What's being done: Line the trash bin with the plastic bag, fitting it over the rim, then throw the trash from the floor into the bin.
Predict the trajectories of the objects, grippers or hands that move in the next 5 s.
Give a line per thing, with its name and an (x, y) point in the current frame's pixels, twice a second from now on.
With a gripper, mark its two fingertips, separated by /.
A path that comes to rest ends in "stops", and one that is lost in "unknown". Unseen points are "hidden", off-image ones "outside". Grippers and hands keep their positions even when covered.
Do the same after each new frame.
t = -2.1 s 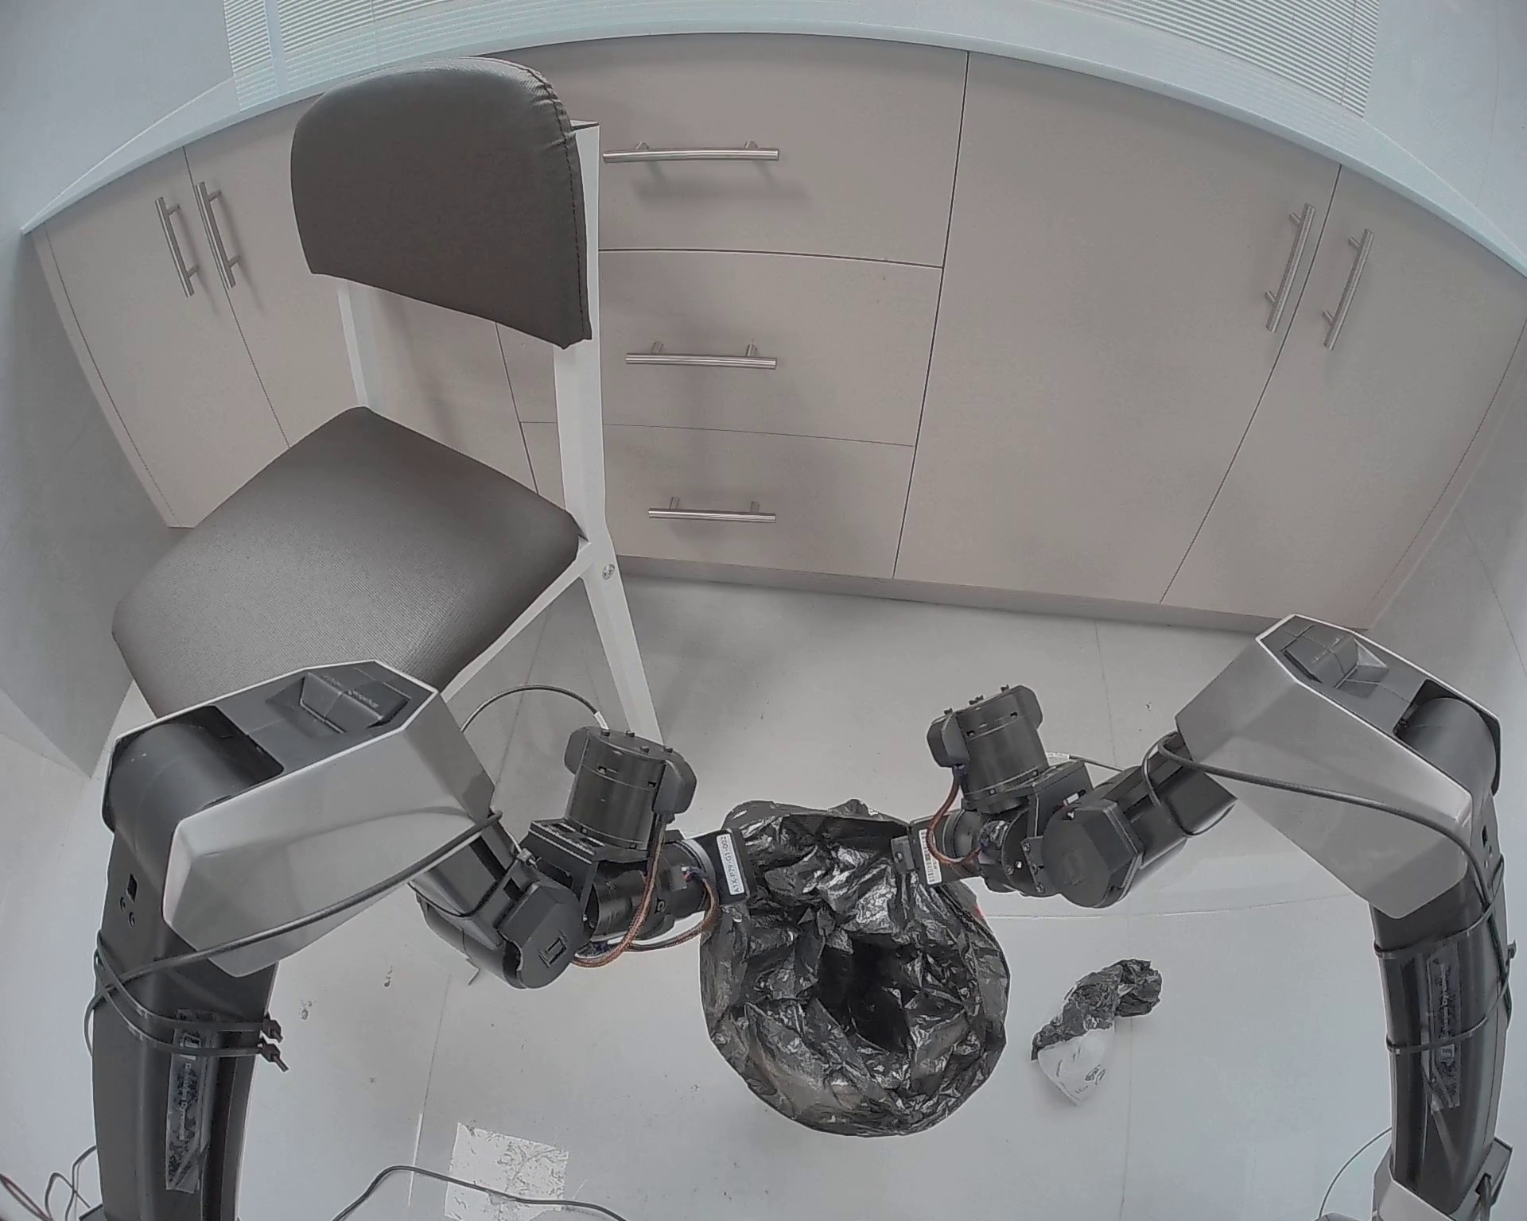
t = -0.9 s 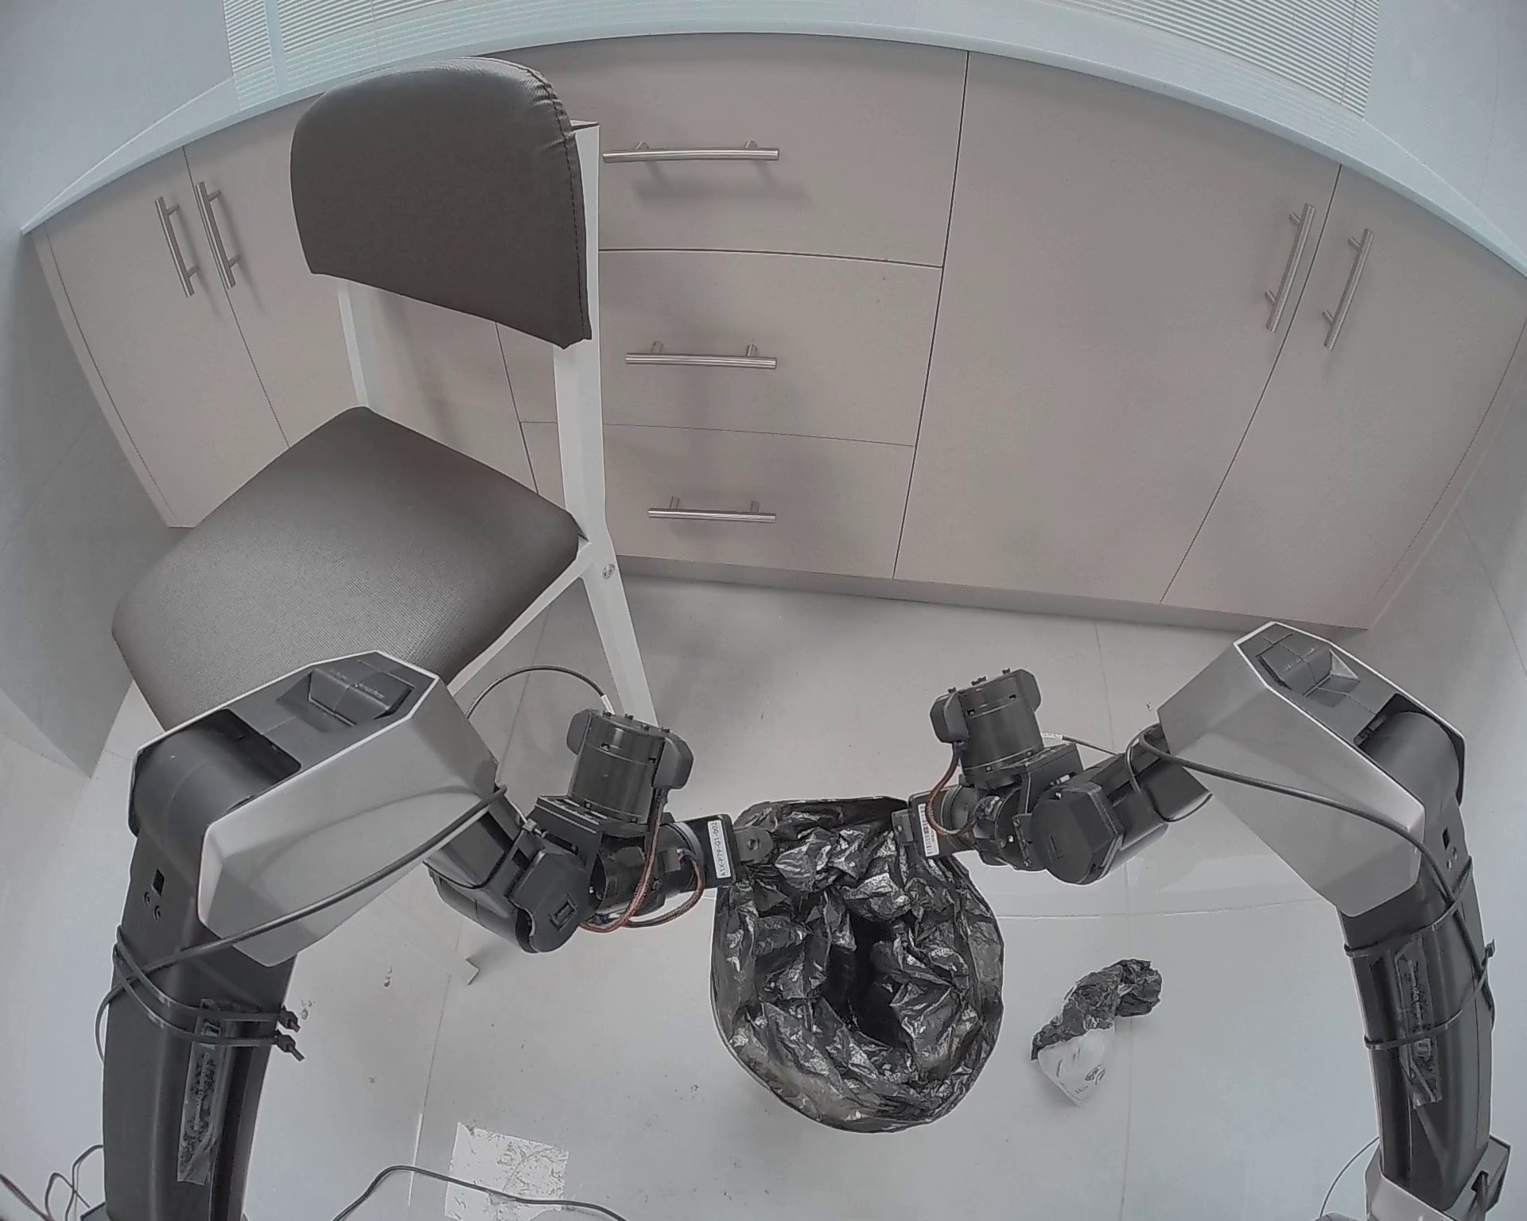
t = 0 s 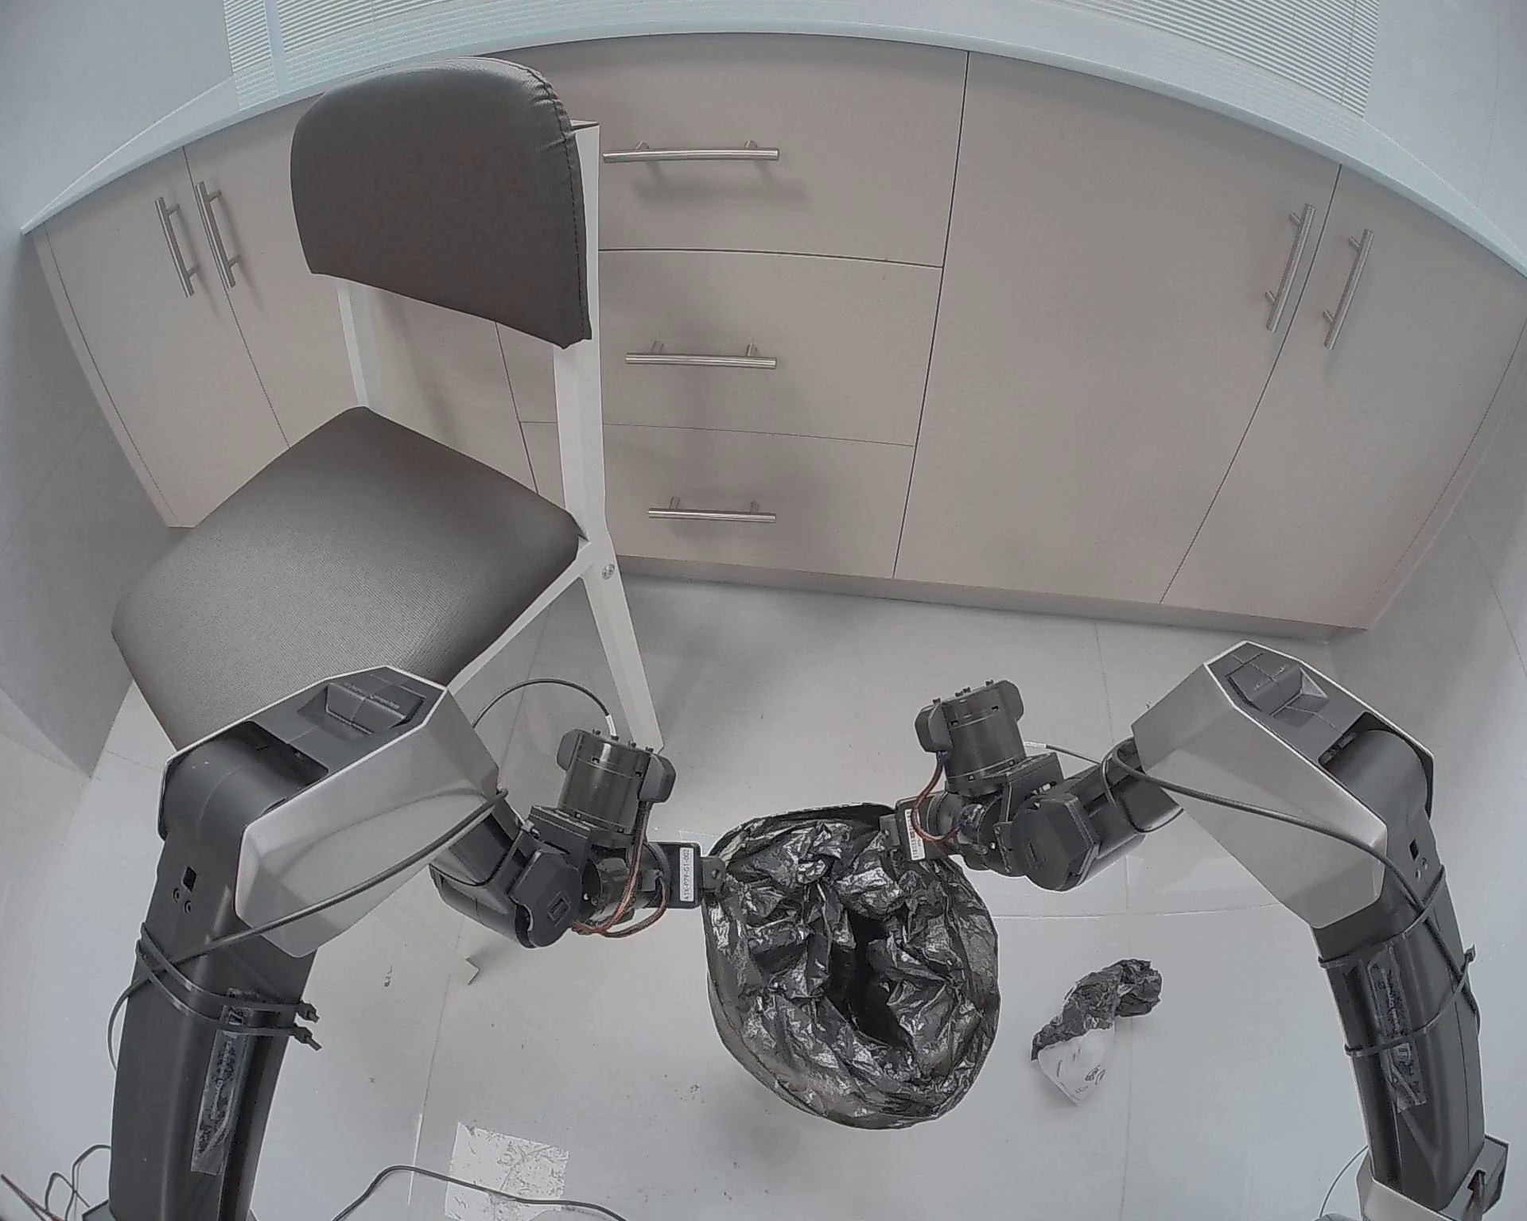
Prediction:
robot's left gripper: (617, 864)/(719, 867) (607, 861)/(708, 862) (596, 851)/(696, 855) (574, 890)/(673, 906) (576, 899)/(673, 922) stops
robot's right gripper: (891, 816)/(992, 792) (888, 816)/(989, 792) (889, 818)/(990, 794) (892, 819)/(992, 797) (916, 815)/(1013, 796) (928, 821)/(1022, 808) (952, 850)/(1046, 845) (944, 840)/(1048, 837) (881, 881)/(986, 871) (902, 911)/(1005, 907) (933, 922)/(1038, 920)

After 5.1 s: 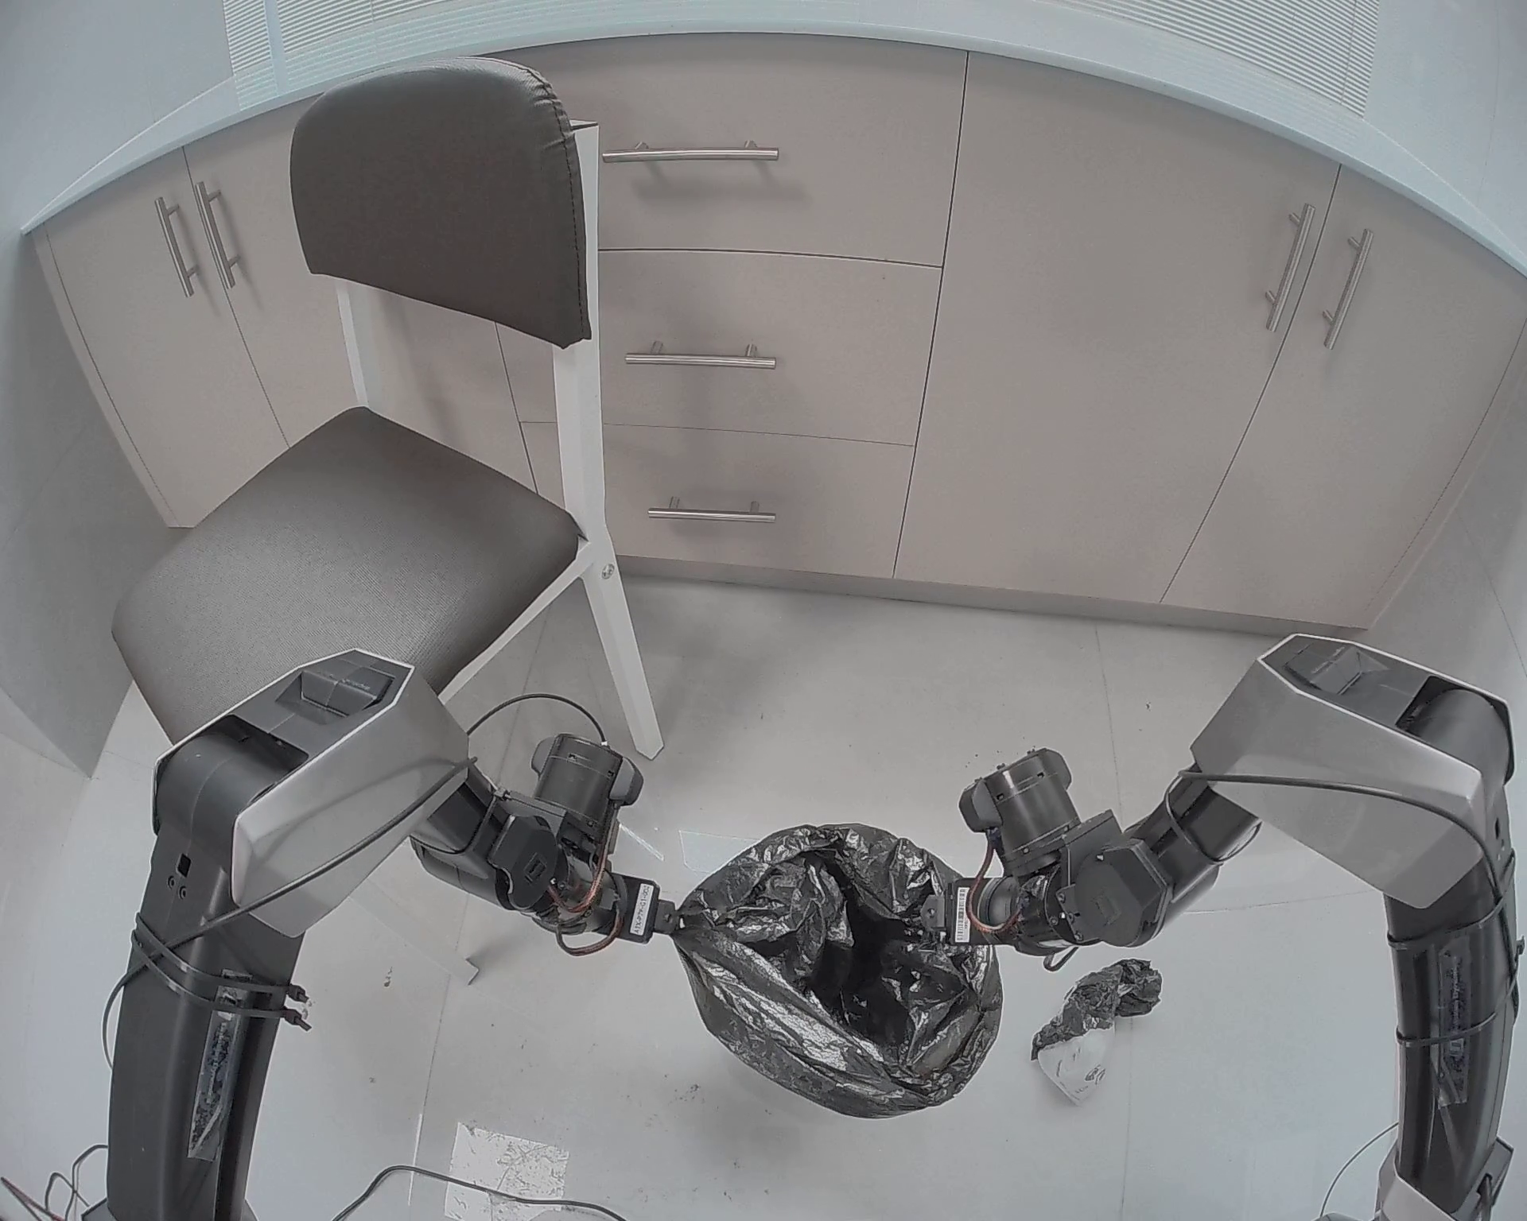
crumpled black and white wrapper: (1093, 1025) (1093, 1025) (1093, 1025) (1093, 1025) (1093, 1025) (1093, 1025) (1093, 1025) (1093, 1025) (1093, 1028) (1103, 1043) (1128, 1068)
robot's left gripper: (571, 901)/(669, 922) (601, 878)/(697, 878) (600, 868)/(695, 865) stops
robot's right gripper: (932, 911)/(1038, 909) (982, 803)/(1090, 819) (1053, 637)/(1144, 670) (1076, 955)/(1162, 952) (1080, 1017)/(1164, 1011) (1071, 991)/(1152, 993) (1061, 989)/(1142, 993) (1055, 994)/(1137, 994) (1070, 996)/(1122, 994) (1093, 1000)/(1098, 999) (1124, 1069)/(1129, 1068)

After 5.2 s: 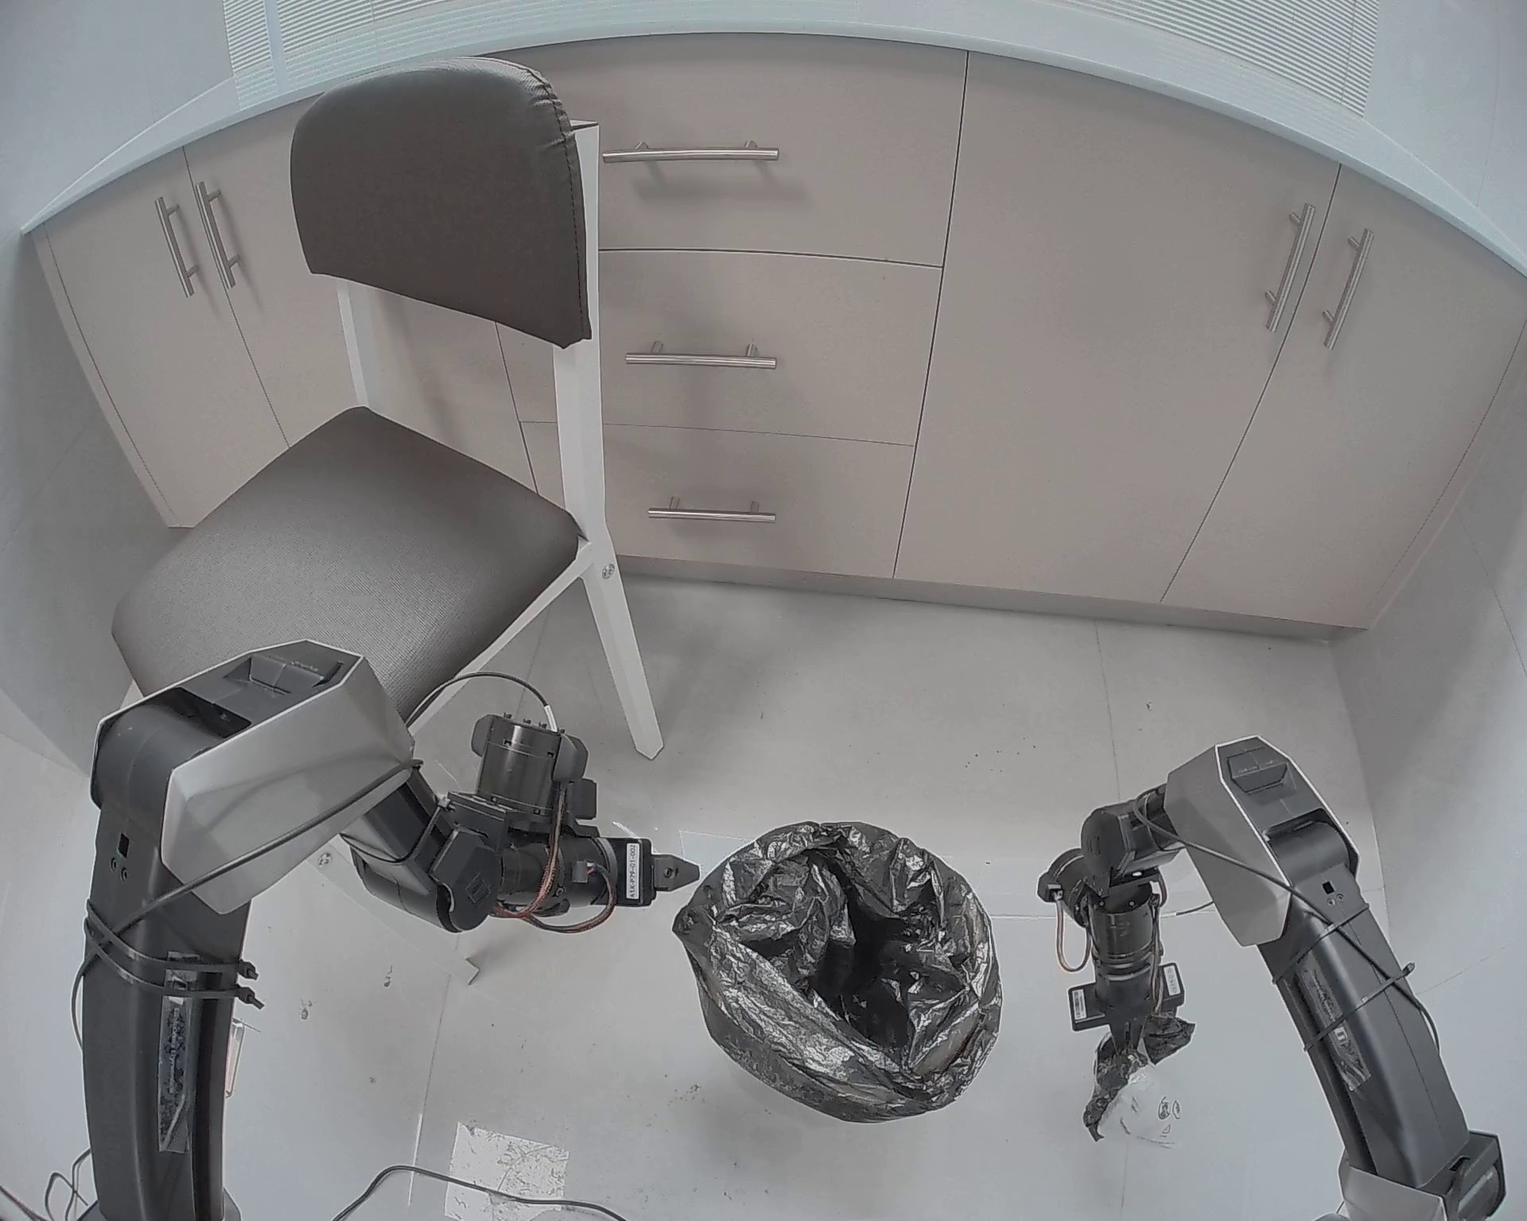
crumpled black and white wrapper: (1138, 1078) (1160, 1011) (1173, 949) (1120, 939) (991, 968) (913, 990) (910, 1002) (907, 1013) (907, 1018) (868, 992) (864, 983)
robot's left gripper: (600, 867)/(694, 871) (617, 879)/(711, 885) (672, 842)/(785, 859) (456, 769)/(590, 777) (119, 812)/(202, 800) (2, 946)/(60, 939) (39, 1024)/(117, 1030) (48, 1029)/(135, 1045) (53, 1025)/(147, 1051) (34, 1028)/(122, 1040) (31, 1028)/(114, 1037)
robot's right gripper: (1126, 1048)/(1131, 1047) (1143, 970)/(1149, 968) (1164, 886)/(1171, 884) (1126, 845)/(1133, 843) (958, 886)/(966, 883) (870, 938)/(878, 934) (872, 951)/(879, 948) (872, 959)/(879, 956) (874, 961)/(881, 957) (837, 938)/(844, 935) (834, 921)/(841, 918)

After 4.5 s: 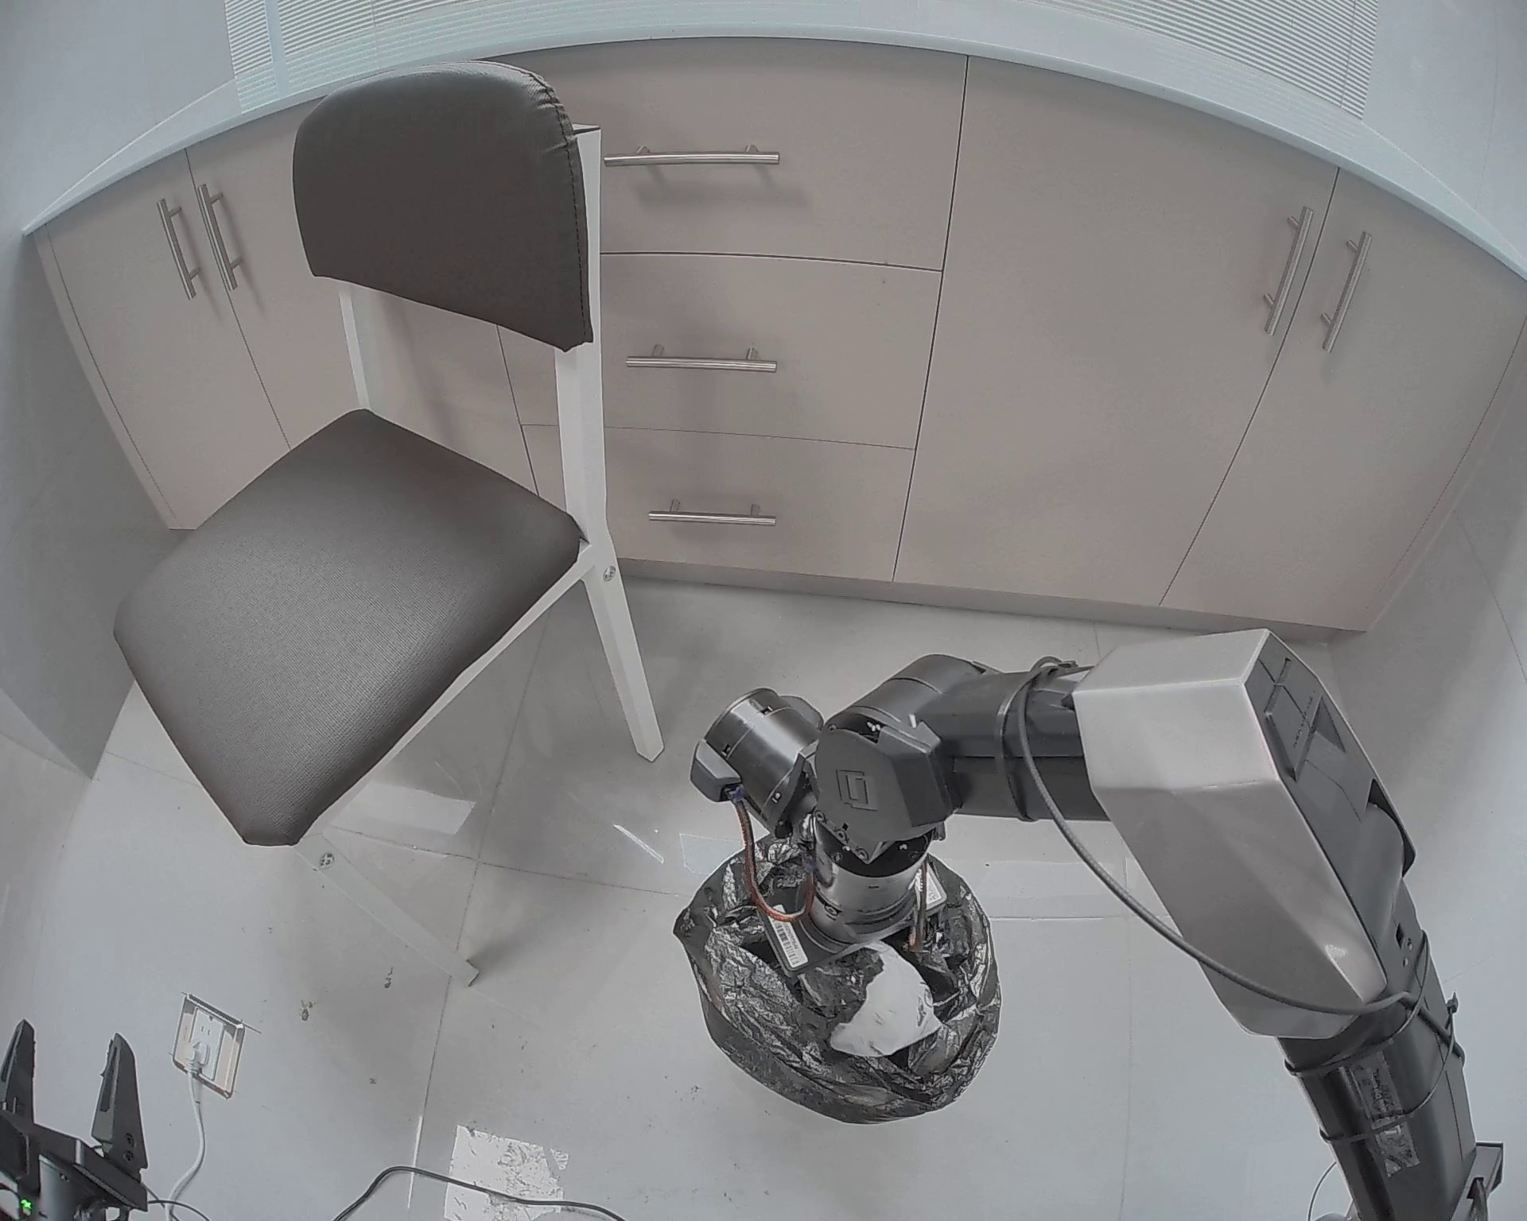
crumpled black and white wrapper: (868, 992) (864, 983) (852, 990) (840, 997) stops
robot's left gripper: (34, 1028)/(122, 1040) (31, 1028)/(114, 1037) (30, 1028)/(113, 1037) (32, 1027)/(117, 1039) (27, 1025)/(118, 1041) (70, 1030)/(174, 1079) stops
robot's right gripper: (837, 938)/(844, 935) (834, 921)/(841, 918) (780, 950)/(895, 896) (777, 951)/(896, 896) (782, 943)/(902, 888) (783, 937)/(903, 882) (787, 940)/(907, 886) (808, 951)/(886, 914) (836, 944)/(841, 942) (804, 944)/(809, 943) (824, 953)/(829, 952)

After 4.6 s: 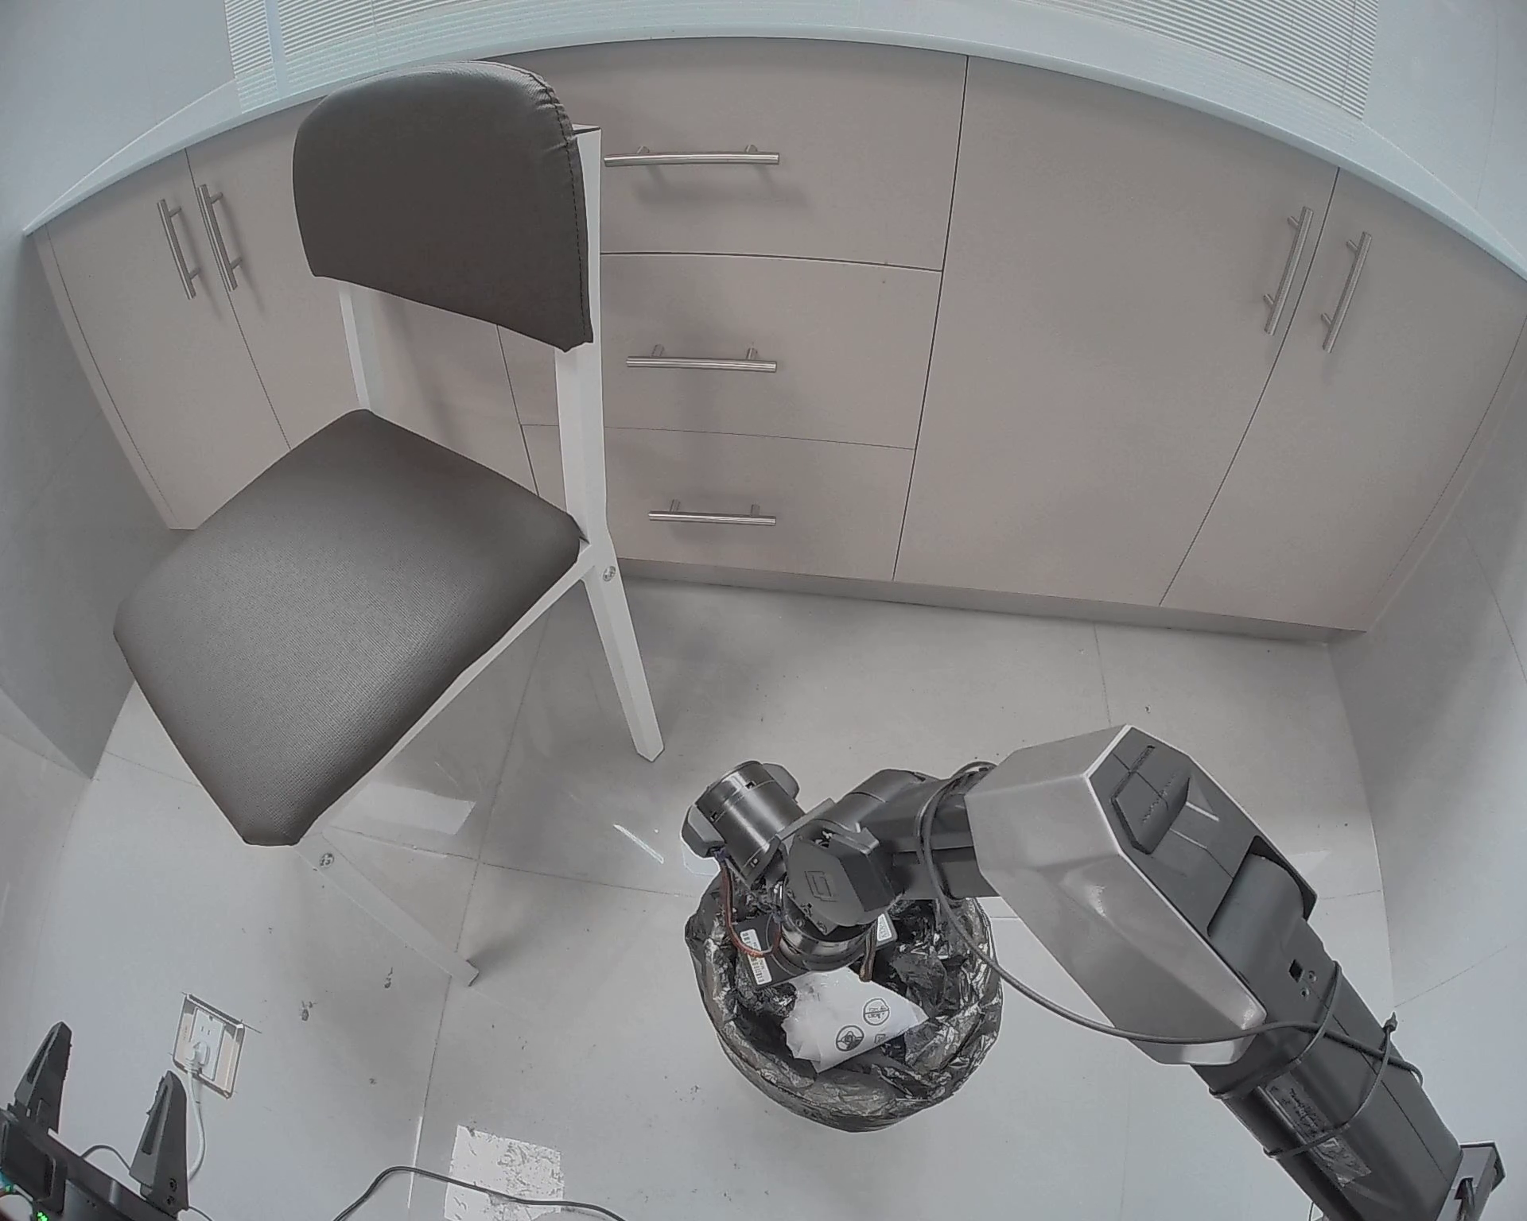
crumpled black and white wrapper: (833, 1004) (840, 1010) (848, 1016) (853, 1019) (849, 1014) (849, 1014) (849, 1014) (849, 1014) (847, 1016) (839, 1029) (834, 1050)
robot's right gripper: (803, 949)/(808, 947) (827, 954)/(831, 953) (840, 973)/(845, 972) (846, 980)/(850, 979) (855, 919)/(860, 917) (833, 863)/(838, 862) (855, 870)/(859, 868) (868, 905)/(872, 904) (867, 935)/(872, 934) (861, 964)/(865, 963) (852, 991)/(856, 990)

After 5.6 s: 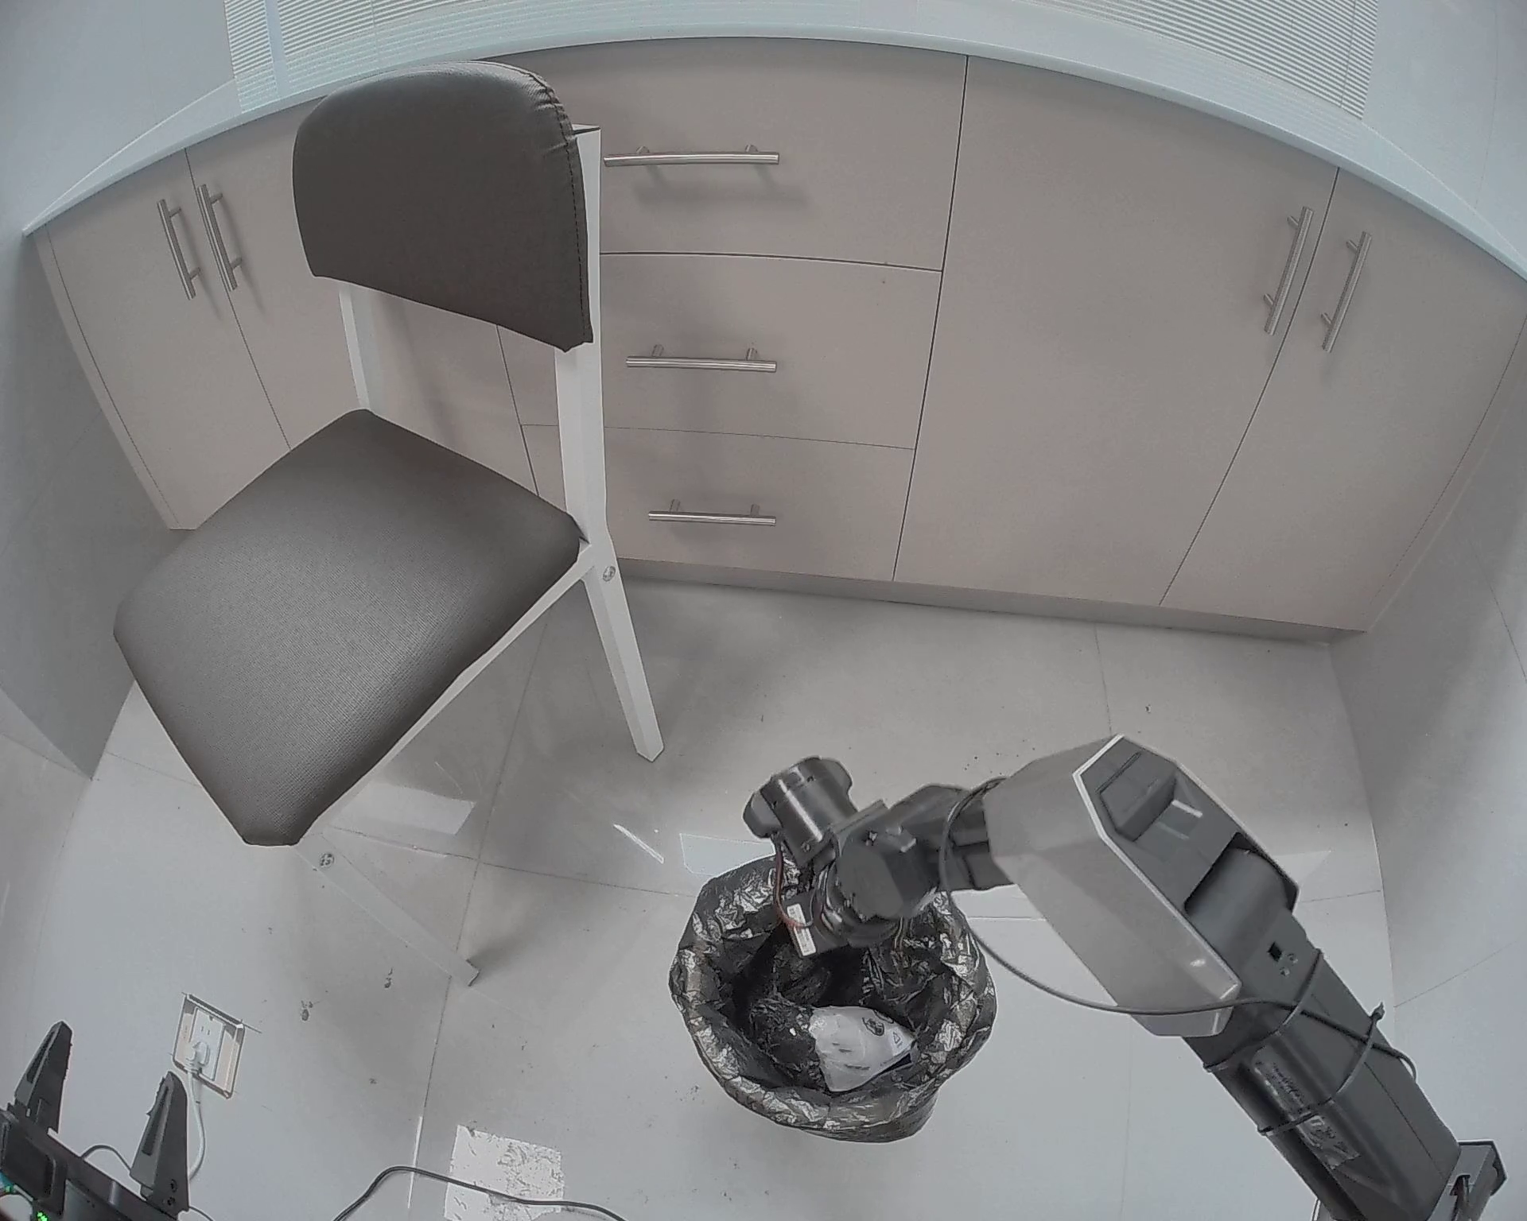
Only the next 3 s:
robot's right gripper: (843, 912)/(848, 910) (894, 759)/(900, 757) (1266, 707)/(1273, 705) outside outside outside outside

